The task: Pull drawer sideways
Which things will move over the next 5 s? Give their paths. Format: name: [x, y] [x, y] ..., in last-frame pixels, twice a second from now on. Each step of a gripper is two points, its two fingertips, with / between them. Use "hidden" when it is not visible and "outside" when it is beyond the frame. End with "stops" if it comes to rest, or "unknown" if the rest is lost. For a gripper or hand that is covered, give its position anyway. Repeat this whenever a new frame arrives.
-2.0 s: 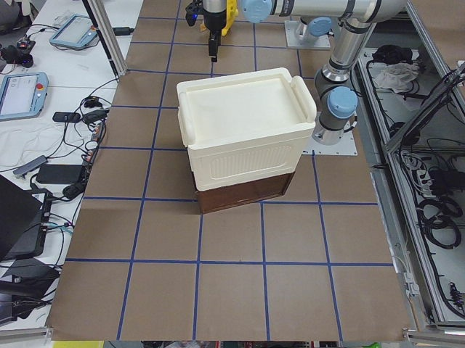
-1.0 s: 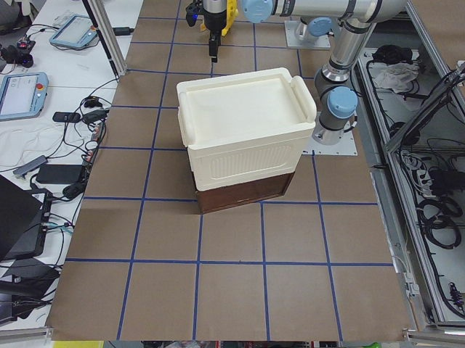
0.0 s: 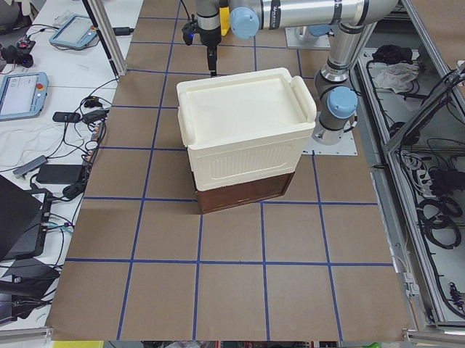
black robot gripper: [214, 75]/[211, 70] [215, 91]/[213, 85] [216, 99]/[214, 92] [216, 107]/[213, 101] [215, 112]/[212, 105] [214, 116]/[211, 109] [213, 118]/[210, 112] stops

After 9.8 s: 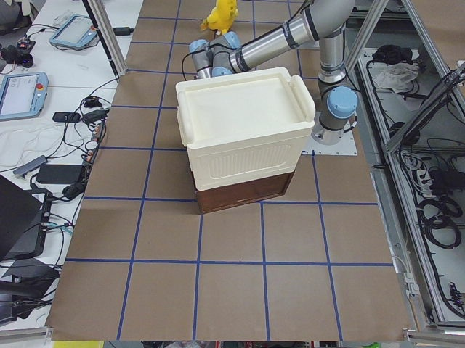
black robot gripper: [212, 117]/[211, 116] [212, 116]/[211, 114] [211, 114]/[211, 112] [211, 111]/[210, 109] [211, 107]/[210, 106] [211, 104]/[211, 103] [212, 101]/[211, 99] [213, 98]/[212, 96] [214, 95]/[213, 93] [214, 93]/[213, 89] [215, 91]/[213, 85]

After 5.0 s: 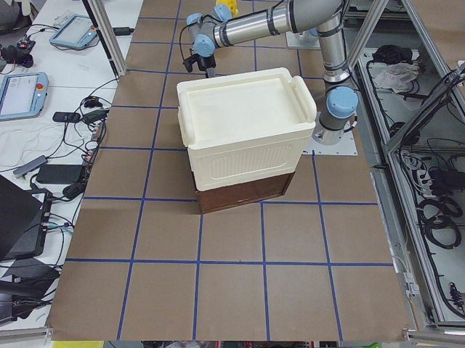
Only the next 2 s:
black robot gripper: [215, 91]/[213, 85] [214, 77]/[212, 71] [213, 65]/[211, 59] [212, 59]/[210, 53] [210, 53]/[208, 46]

